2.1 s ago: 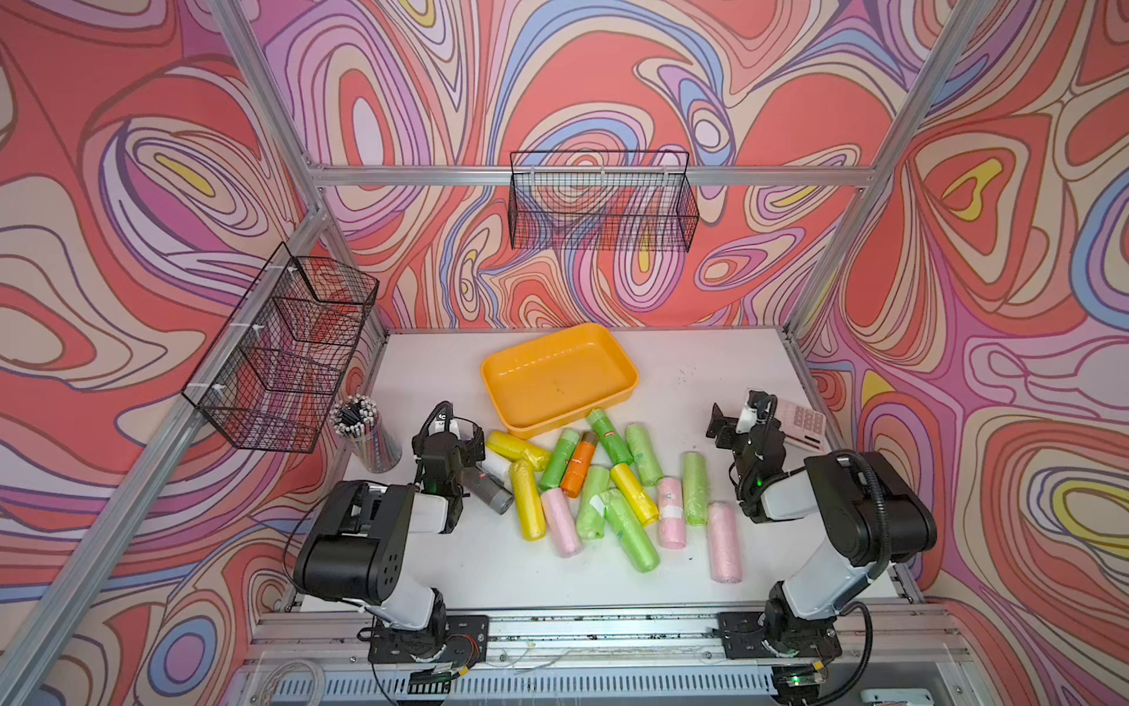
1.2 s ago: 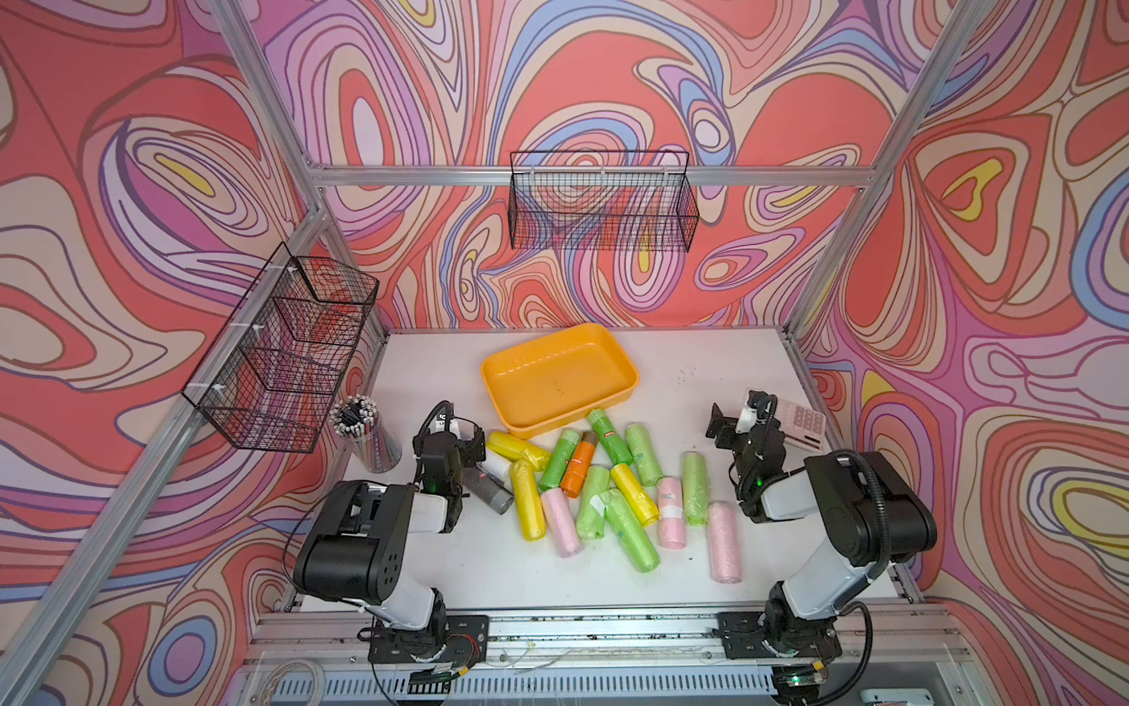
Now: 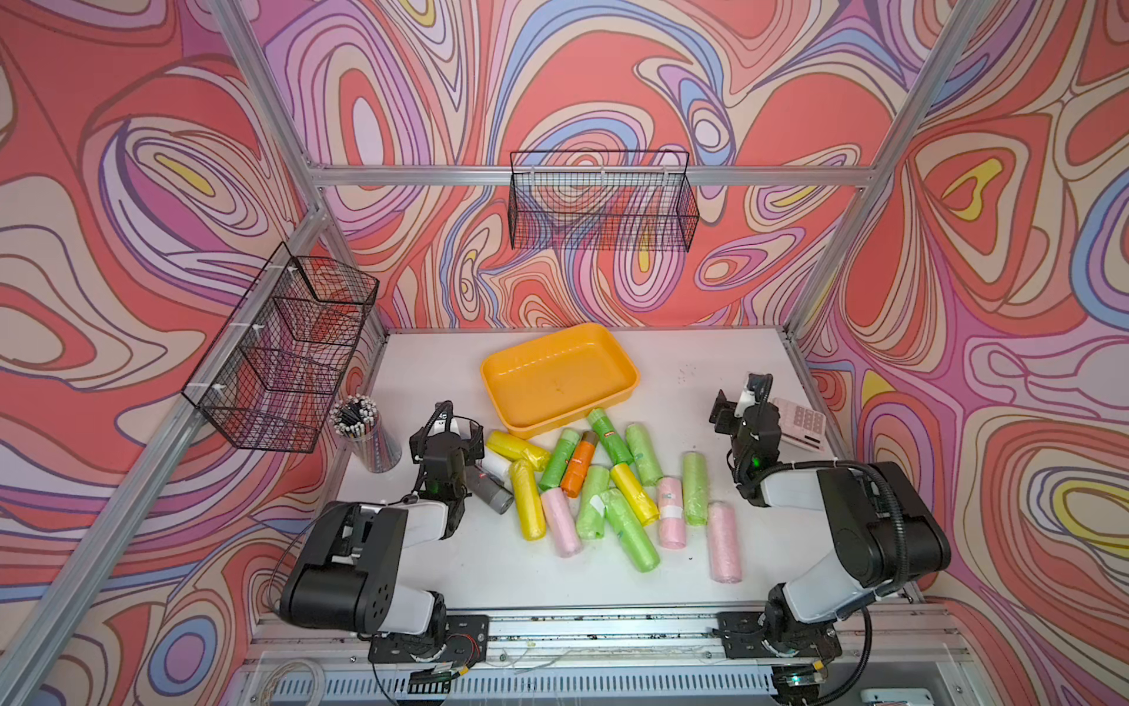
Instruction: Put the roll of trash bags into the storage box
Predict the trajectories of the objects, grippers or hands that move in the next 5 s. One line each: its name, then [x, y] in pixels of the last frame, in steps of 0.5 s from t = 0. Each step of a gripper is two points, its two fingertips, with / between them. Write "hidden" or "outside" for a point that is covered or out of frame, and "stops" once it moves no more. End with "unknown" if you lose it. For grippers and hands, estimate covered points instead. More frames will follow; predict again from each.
orange storage box: [559, 378] [559, 378] [559, 378] [560, 377] [569, 376] [586, 378] stops
left gripper: [416, 429]/[476, 424] [432, 404]/[484, 399] [462, 393]/[502, 393] [492, 395]/[512, 403] [502, 389]/[516, 396] [519, 377]/[529, 385] [539, 372]/[542, 400] [575, 407]/[575, 441] [620, 441]/[613, 471] [633, 447]/[618, 474] [638, 448]/[622, 472]
right gripper: [720, 392]/[769, 379] [707, 390]/[736, 390] [701, 412]/[705, 437] [706, 428]/[709, 455] [708, 433]/[711, 459] [711, 435]/[714, 461] [720, 440]/[721, 466] [729, 461]/[728, 487] [730, 489]/[735, 513] [721, 511]/[747, 529] [713, 523]/[744, 539]

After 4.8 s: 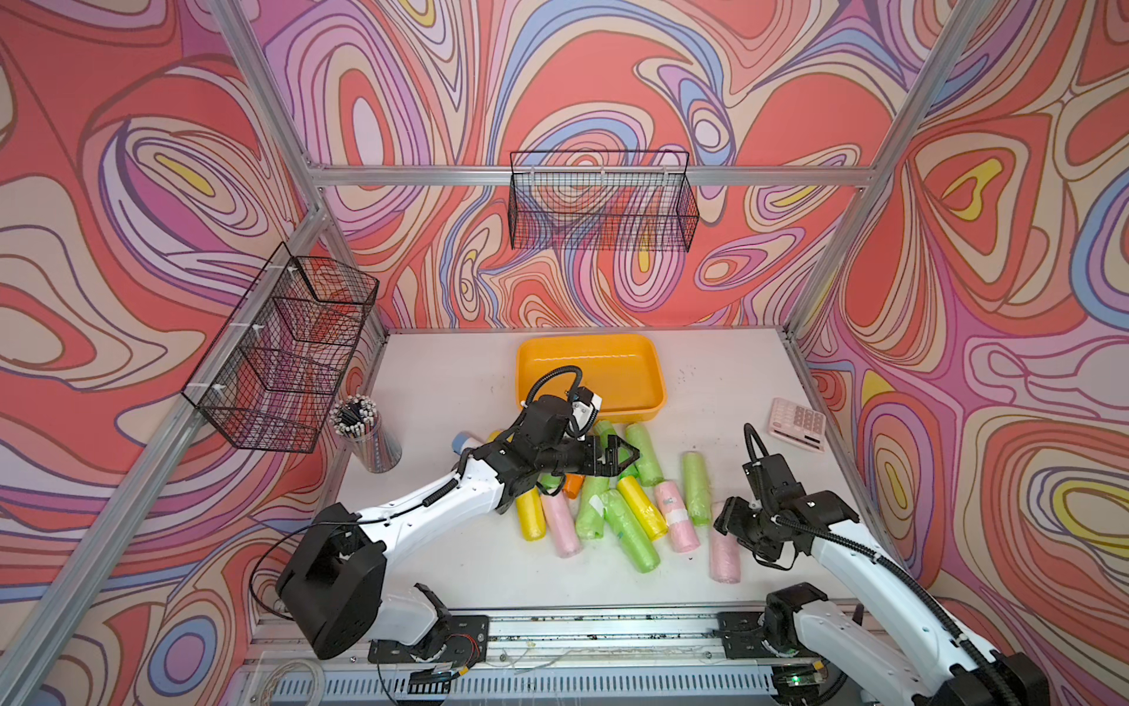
plain pink trash bag roll: [723, 540] [723, 540] [723, 540] [723, 528] [716, 505] [702, 477] [683, 429] [659, 392] [638, 371] [637, 374] [640, 379]
left gripper: [637, 448]/[621, 473] [640, 448]/[624, 471] [640, 448]/[624, 471] [640, 448]/[624, 471] [637, 448]/[622, 472] [633, 448]/[619, 473] [627, 445]/[613, 473] [616, 446]/[604, 477] [610, 448]/[597, 480] stops
right gripper: [714, 521]/[744, 537] [711, 528]/[744, 542] [709, 533]/[739, 542] [711, 517]/[739, 528] [706, 492]/[733, 503] [695, 462]/[720, 475] [673, 418]/[699, 429] [649, 381]/[674, 390] [627, 364]/[652, 370] [619, 371]/[649, 372] [619, 379]/[651, 379]

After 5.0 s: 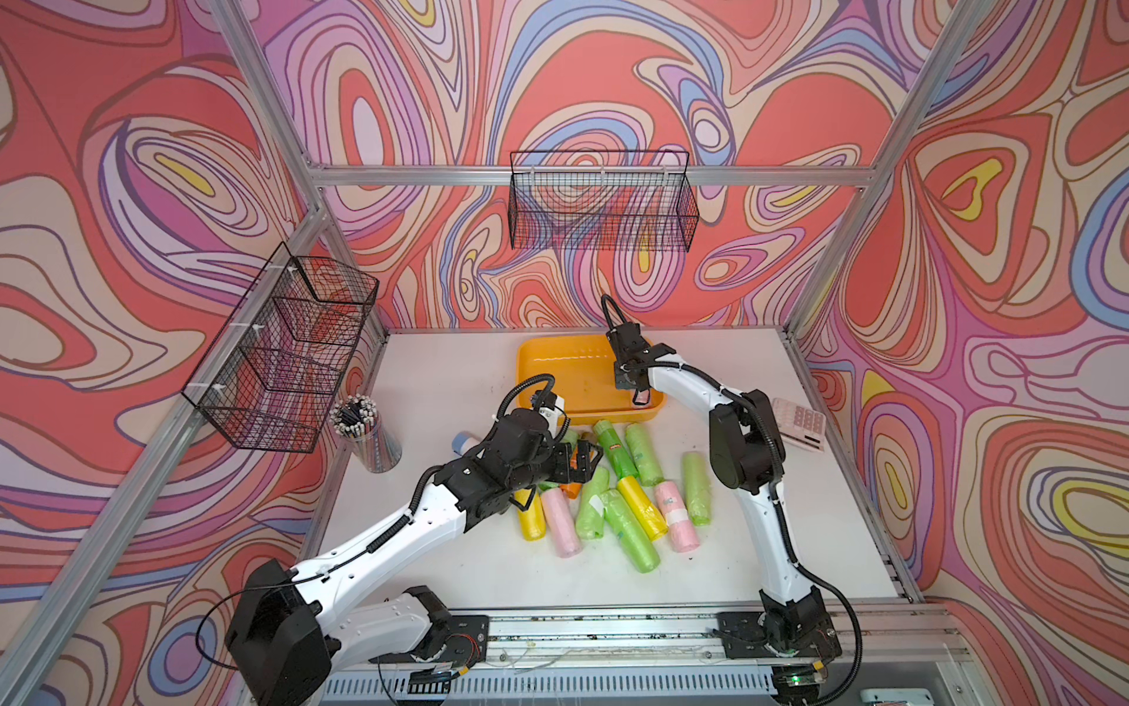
left gripper: [602, 448]/[589, 480] [584, 448]/[575, 482] [566, 447]/[560, 484] [545, 445]/[544, 484] [528, 447]/[532, 486] [514, 454]/[512, 492] [499, 462]/[479, 501] [491, 467]/[464, 497] stops
right gripper: [619, 379]/[651, 379] [626, 368]/[644, 378] [632, 356]/[638, 377] [645, 376]/[649, 402] [649, 408]/[661, 436] [645, 425]/[663, 453] [644, 424]/[665, 455] [644, 428]/[665, 460] stops

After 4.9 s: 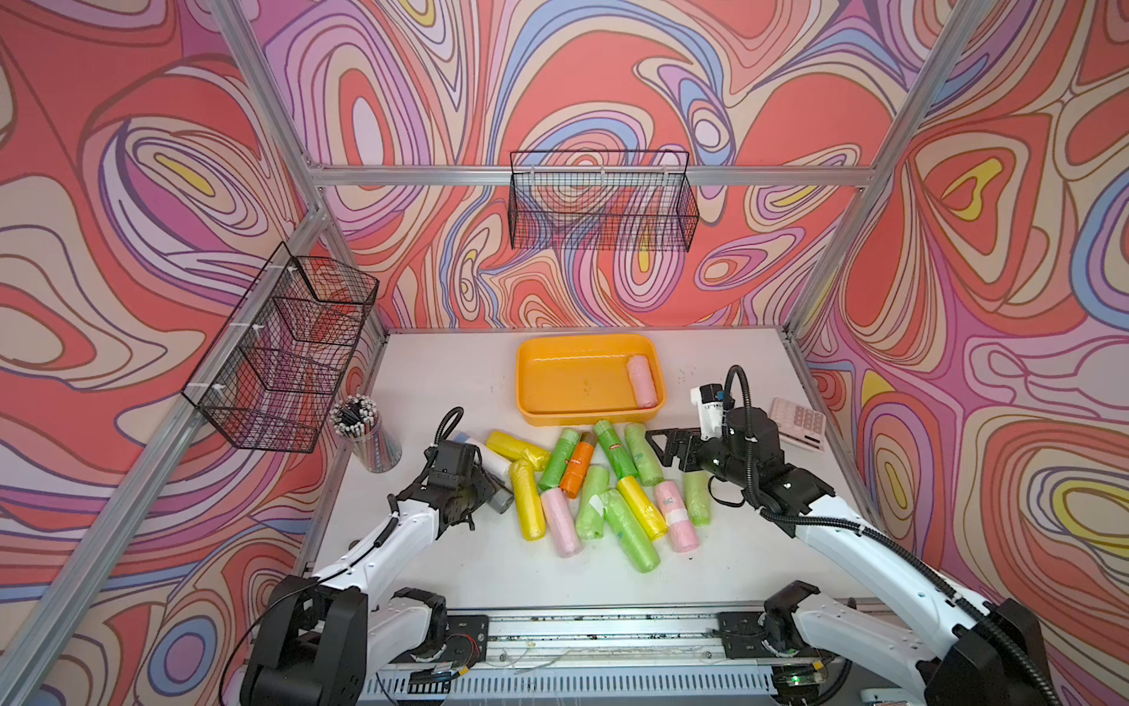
gray trash bag roll: [482, 485] [483, 487] [483, 487] [485, 479] [499, 465] [519, 450] [547, 426] [575, 393] [595, 374] [613, 372] [618, 374]
left gripper: [490, 475]/[462, 498] [490, 477]/[467, 495] [491, 479]/[470, 493] [494, 472]/[473, 484] [508, 459]/[486, 470] [530, 447]/[507, 456] [558, 424]/[534, 431] [587, 392]/[564, 398] [606, 373]/[585, 378] [623, 370]/[602, 375] [630, 372]/[608, 377]

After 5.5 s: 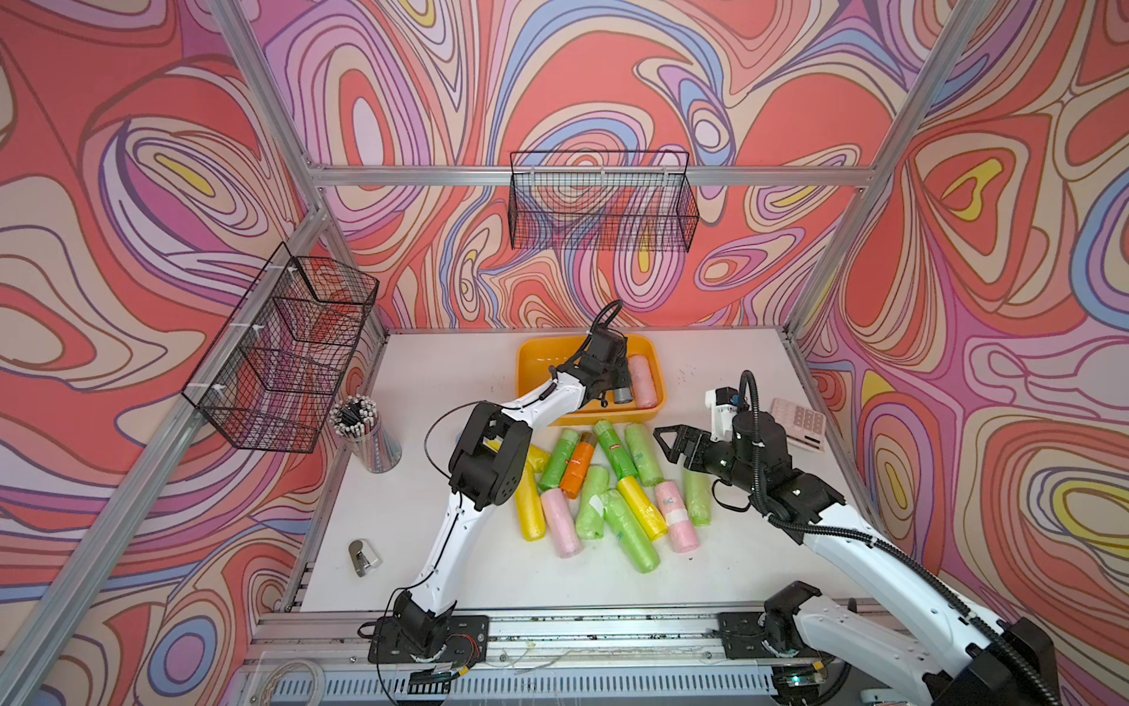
left gripper: [632, 374]/[609, 379] [634, 377]/[609, 383] [637, 380]/[610, 386] [634, 383]/[609, 394] [622, 388]/[605, 408] [608, 395]/[600, 426] [582, 435]/[582, 471] [588, 462]/[580, 499] [590, 475]/[578, 512] [590, 485]/[576, 522] [591, 490]/[576, 527]
right gripper: [653, 429]/[672, 461] [655, 434]/[673, 465] [658, 440]/[675, 470] [660, 445]/[675, 473] [660, 448]/[673, 474] [661, 452]/[673, 475] [676, 462]/[691, 482] [682, 473]/[704, 486] [683, 479]/[708, 490] [684, 485]/[711, 493] [685, 489]/[713, 495]

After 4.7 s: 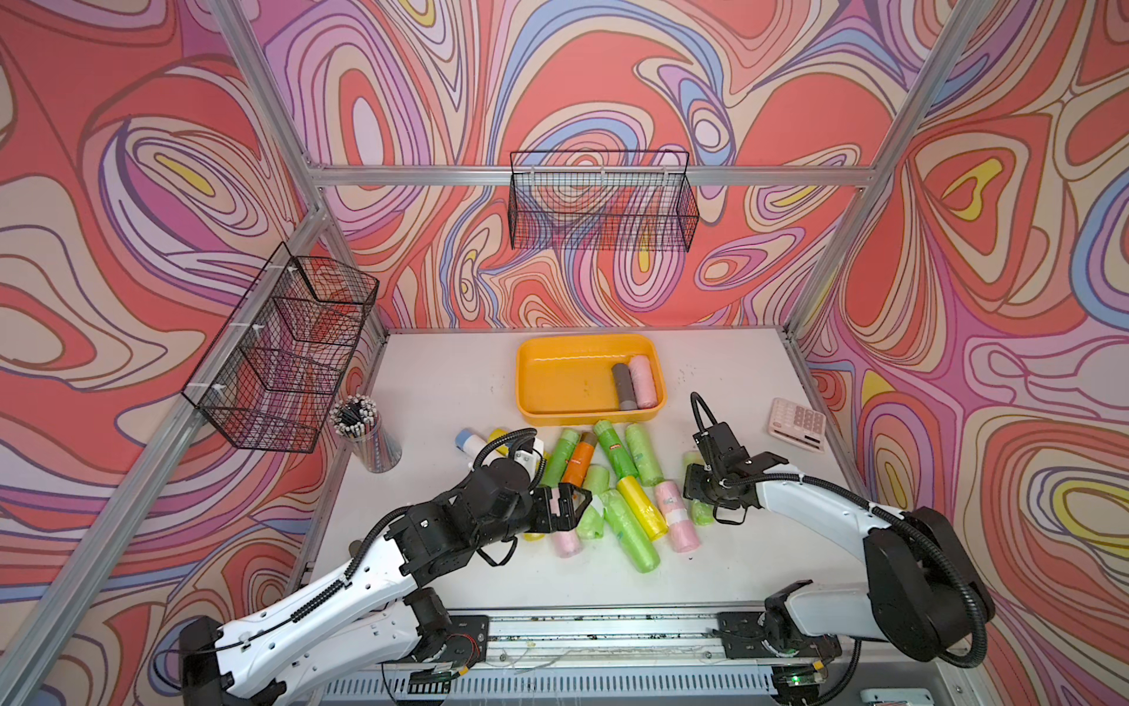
light green trash bag roll: [697, 487] [700, 487] [699, 484] [695, 462] [683, 445] [675, 430] [661, 414] [639, 401] [616, 390] [603, 388] [600, 379]
left gripper: [589, 489]/[575, 526] [593, 491]/[577, 528] [593, 491]/[577, 528] [591, 485]/[577, 522] [595, 474]/[583, 509] [592, 467]/[581, 502] [580, 460]/[573, 498] [566, 458]/[562, 498] [555, 457]/[551, 497] stops
right gripper: [684, 487]/[713, 494] [686, 491]/[713, 496] [686, 485]/[713, 492] [683, 464]/[706, 475] [669, 447]/[692, 459] [661, 432]/[684, 445] [647, 415]/[670, 429] [624, 402]/[647, 414] [602, 391]/[625, 402] [591, 389]/[614, 397] [589, 381]/[612, 387]

